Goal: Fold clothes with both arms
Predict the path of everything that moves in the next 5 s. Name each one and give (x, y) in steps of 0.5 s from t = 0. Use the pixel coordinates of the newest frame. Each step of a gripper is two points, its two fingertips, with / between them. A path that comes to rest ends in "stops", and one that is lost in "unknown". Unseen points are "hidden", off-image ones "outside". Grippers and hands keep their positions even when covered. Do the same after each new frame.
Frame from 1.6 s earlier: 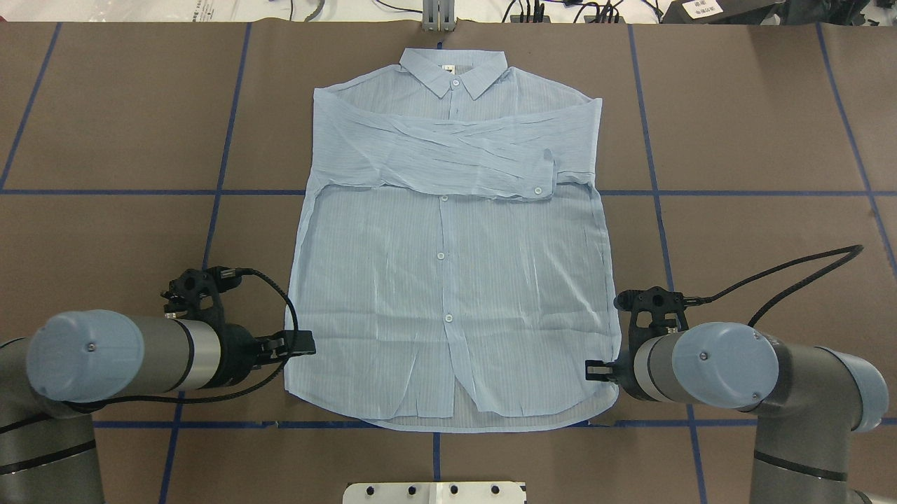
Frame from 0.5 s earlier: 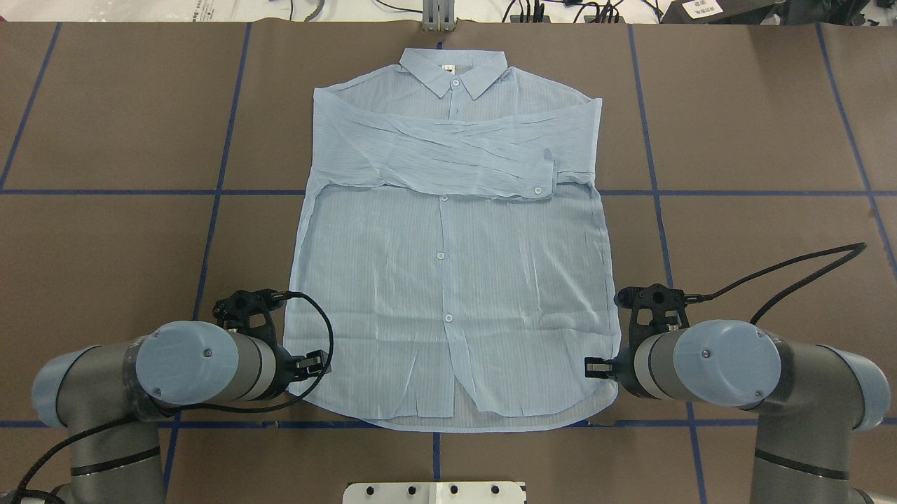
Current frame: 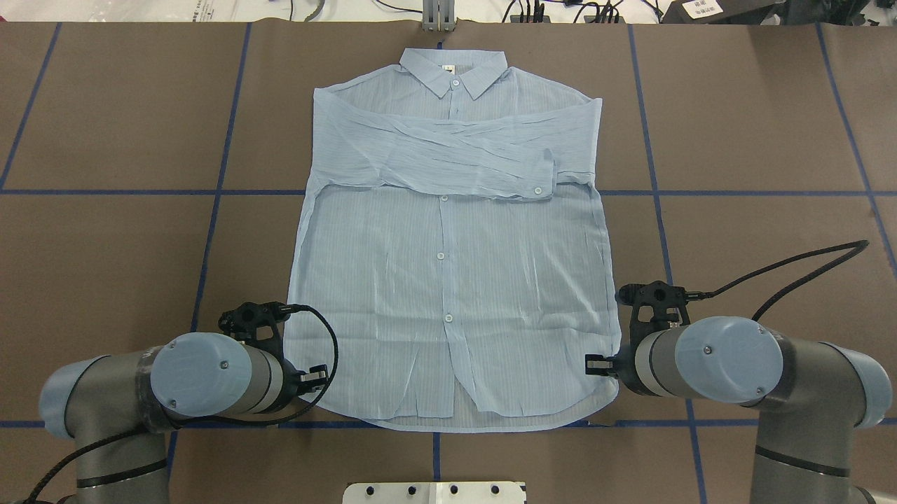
light blue shirt: (454, 249) (454, 247) (454, 244) (454, 232) (454, 212) (453, 182) (452, 164) (455, 141) stops
robot's left gripper: (286, 390)/(315, 383) (305, 383)/(306, 383) (306, 354)/(307, 353) (291, 339)/(292, 339) (287, 332)/(288, 332) (285, 235)/(286, 235) (294, 132)/(295, 131) (314, 74)/(315, 74) (310, 70)/(311, 70) (302, 75)/(322, 64) (282, 81)/(323, 57)
robot's right gripper: (608, 368)/(608, 368) (609, 366)/(609, 366) (609, 352)/(609, 352) (623, 322)/(623, 322) (635, 294)/(635, 294) (617, 233)/(617, 233) (614, 138)/(614, 138) (605, 89)/(605, 89) (597, 78)/(597, 78) (597, 70)/(600, 71) (581, 73)/(613, 84)

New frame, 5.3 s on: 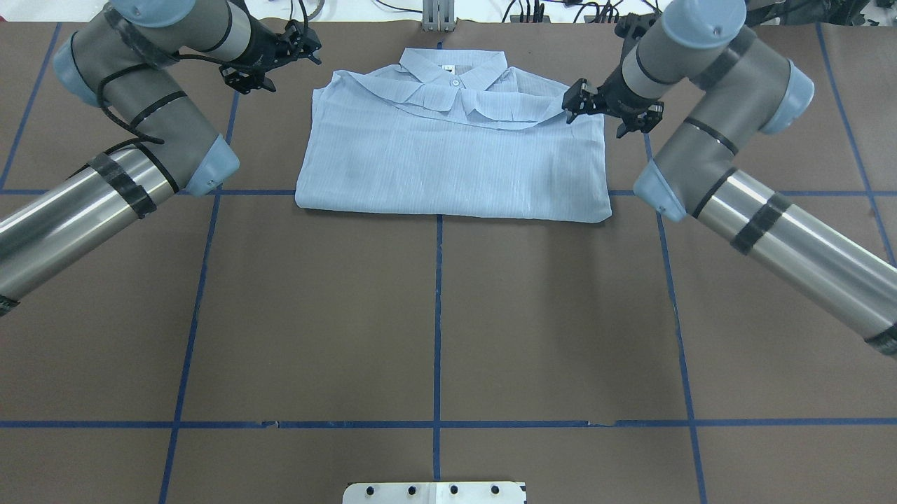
light blue shirt: (454, 144) (454, 144) (454, 144) (454, 144) (470, 157) (498, 203) (530, 267) (562, 331) (566, 339) stops
robot's left gripper: (275, 86)/(316, 61) (271, 91)/(312, 66) (270, 93)/(311, 68) (262, 99)/(303, 75) (257, 102)/(298, 78) (250, 109)/(291, 85) (252, 120)/(294, 96) (313, 176)/(354, 149) (380, 245)/(420, 217) (377, 265)/(417, 239) (385, 279)/(423, 256)
robot's right gripper: (571, 119)/(616, 132) (586, 182)/(632, 192) (586, 202)/(621, 209) (599, 210)/(600, 210) (630, 249)/(631, 249) (636, 450)/(637, 450) outside (570, 391)/(626, 405) (558, 286)/(611, 307) (544, 269)/(596, 290) (541, 266)/(594, 288)

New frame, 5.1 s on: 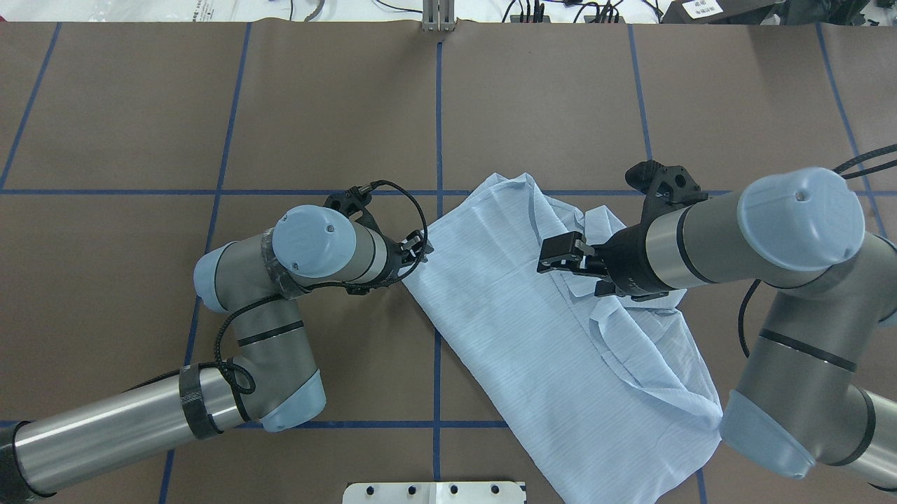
light blue shirt: (566, 339) (566, 339) (525, 315) (470, 268) (454, 242) stops
robot's left gripper: (386, 279)/(423, 256) (412, 267)/(415, 265) (388, 210)/(388, 209) (371, 124)/(372, 124) (375, 93)/(377, 93) (324, 90)/(364, 76) (283, 115)/(329, 100) (281, 127)/(330, 113) (284, 130)/(333, 115) (287, 131)/(336, 116) (296, 136)/(344, 119)
robot's right gripper: (542, 266)/(594, 288) (542, 266)/(594, 287) (544, 262)/(596, 283) (546, 259)/(597, 280) (546, 259)/(598, 278) (527, 263)/(579, 275) (484, 278)/(537, 275) (472, 298)/(522, 281) (475, 314)/(522, 295) (511, 302)/(558, 280) (611, 296)/(659, 270)

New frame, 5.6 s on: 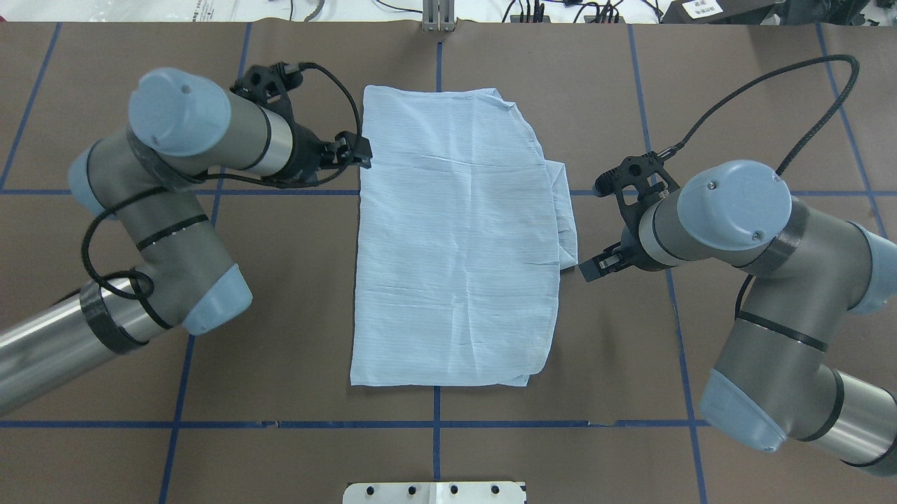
robot's left gripper: (320, 181)/(368, 165) (365, 302)/(415, 283) (347, 344)/(398, 327) (342, 366)/(392, 351) (352, 377)/(392, 365) (360, 376)/(383, 370) (361, 375)/(382, 369) (369, 365)/(370, 365) (368, 356)/(368, 356) stops
robot's right gripper: (594, 268)/(644, 244) (582, 276)/(636, 262) (569, 293)/(624, 282) (566, 295)/(620, 284) (565, 296)/(619, 285) (566, 296)/(620, 285) (566, 296)/(620, 285) (560, 298)/(614, 288) (515, 324)/(571, 331) (489, 336)/(541, 361) (493, 342)/(542, 371)

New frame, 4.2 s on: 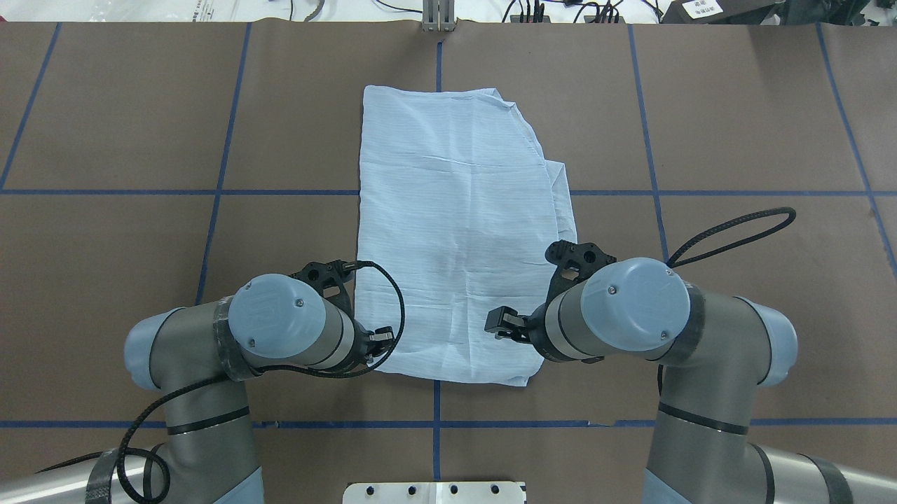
light blue shirt: (457, 237) (457, 237) (457, 237) (457, 237) (457, 237) (457, 237) (457, 237) (457, 237) (457, 240) (454, 258) (451, 280)
robot's left gripper: (368, 355)/(368, 355) (367, 353)/(368, 353) (367, 353)/(368, 352) (367, 353)/(367, 353) (366, 353)/(367, 353) (366, 353)/(367, 353) (365, 352)/(366, 352) (366, 351)/(366, 351) (370, 358)/(370, 357) (362, 405)/(362, 405) (348, 417)/(348, 417)
robot's right gripper: (501, 332)/(556, 350) (488, 339)/(536, 367) (497, 349)/(545, 378) (497, 355)/(545, 383) (498, 367)/(546, 394) (497, 370)/(542, 396) (513, 378)/(522, 383) (512, 366)/(513, 366) (508, 369)/(509, 370) (494, 418)/(495, 418) (500, 417)/(501, 417)

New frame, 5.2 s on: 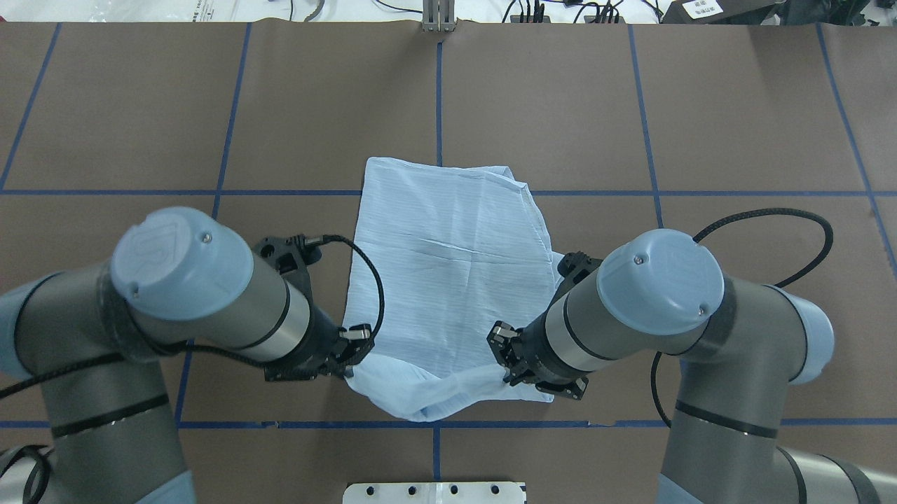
light blue shirt: (450, 288) (451, 275) (452, 262) (453, 250) (453, 244) stops
robot's left gripper: (347, 376)/(348, 376) (364, 267)/(364, 266) (369, 218)/(370, 218) (365, 178)/(365, 178) (369, 170)/(370, 170) (367, 171)/(367, 170) (349, 160)/(364, 151) (307, 141)/(349, 115) (219, 123)/(267, 111) (27, 122)/(84, 130) outside
robot's right gripper: (508, 382)/(509, 383) (512, 305)/(513, 306) (511, 238)/(512, 238) (501, 191)/(501, 191) (502, 174)/(503, 174) (494, 170)/(495, 170) (485, 167)/(504, 174) (476, 152)/(521, 169) (570, 130)/(619, 138) (746, 125)/(799, 114) outside

